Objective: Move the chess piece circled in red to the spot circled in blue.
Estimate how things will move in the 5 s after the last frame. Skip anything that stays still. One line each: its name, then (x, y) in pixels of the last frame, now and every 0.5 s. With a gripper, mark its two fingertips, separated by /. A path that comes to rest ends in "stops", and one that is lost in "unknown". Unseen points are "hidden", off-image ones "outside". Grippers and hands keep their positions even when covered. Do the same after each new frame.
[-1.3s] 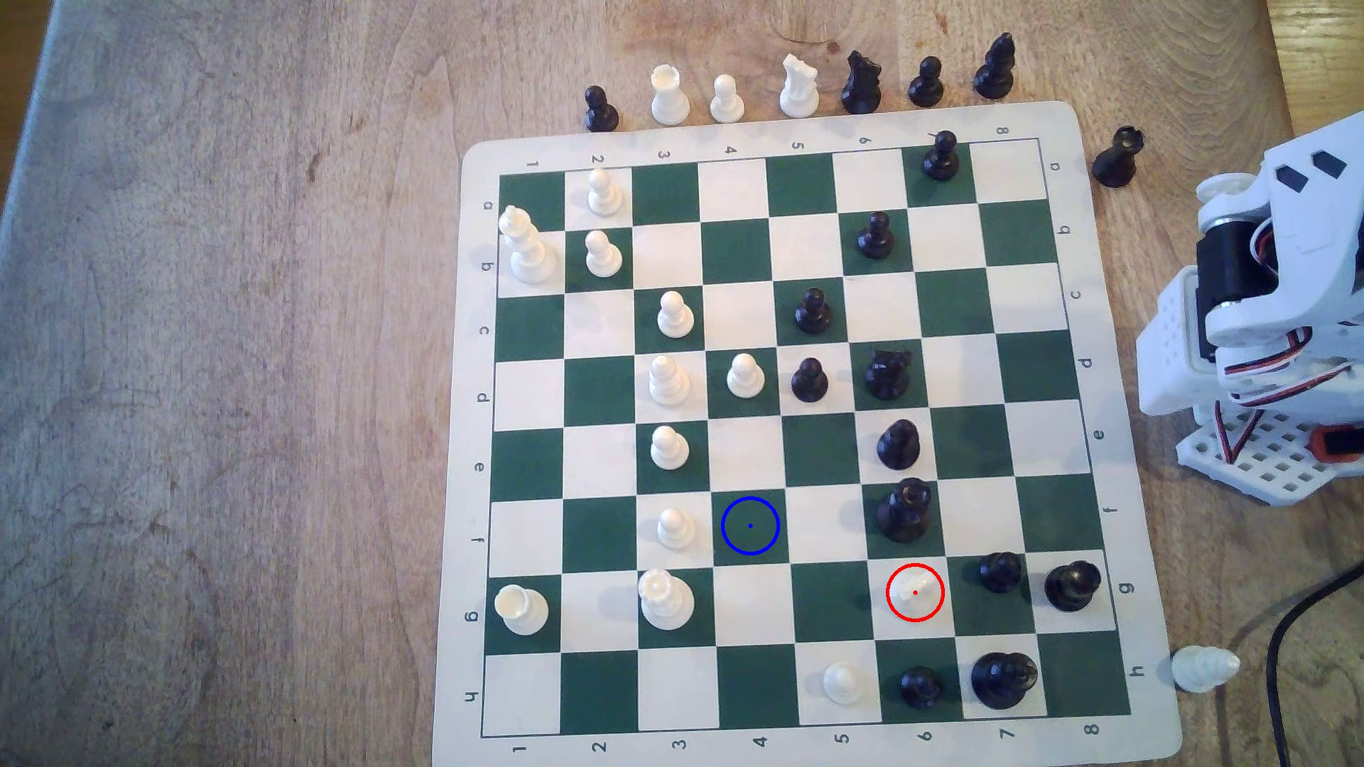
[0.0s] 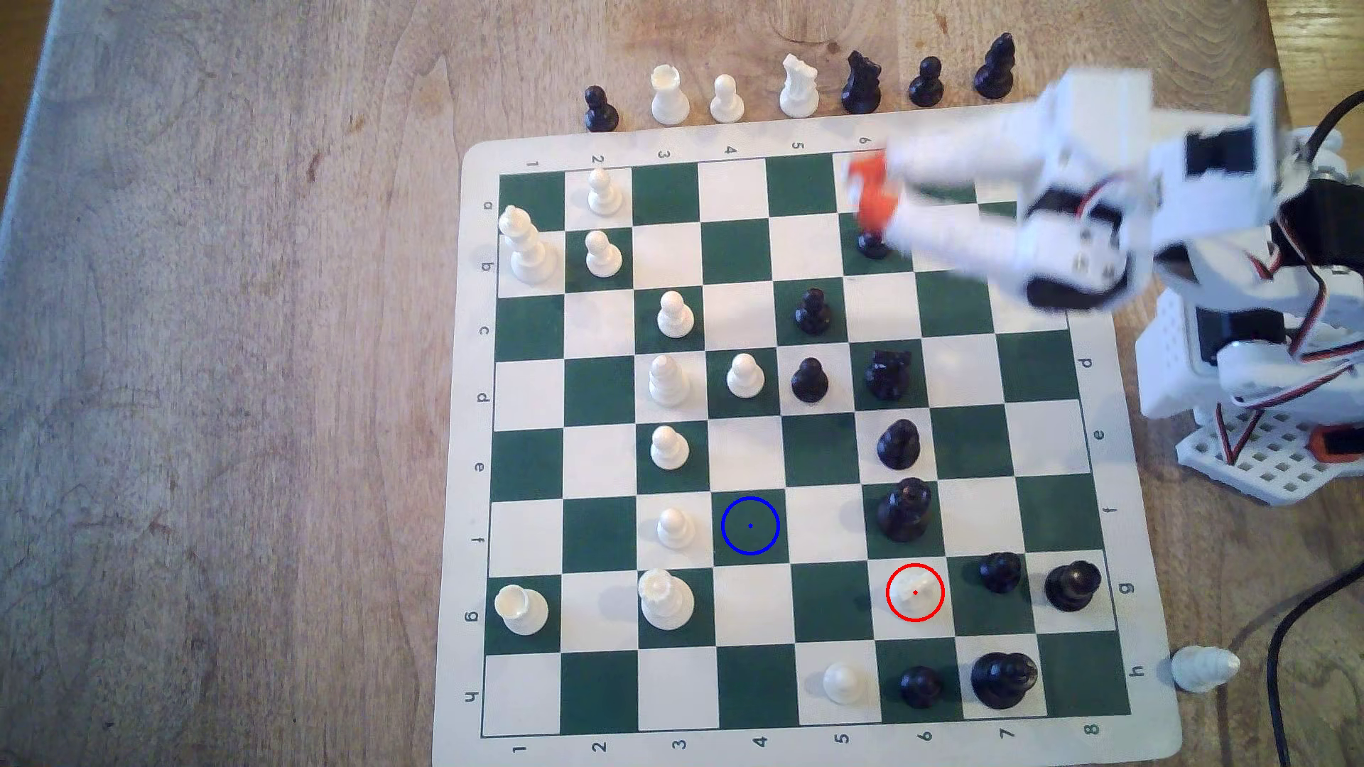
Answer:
gripper: (843, 228)/(843, 228) (938, 470)/(937, 469) (977, 563)/(970, 551) (968, 592)/(955, 573) (958, 591)/(943, 570) (926, 613)/(911, 592) (922, 616)/(918, 610) (880, 599)/(877, 593) (759, 555)/(756, 549) (745, 535)/(743, 529) (753, 538)/(747, 519)

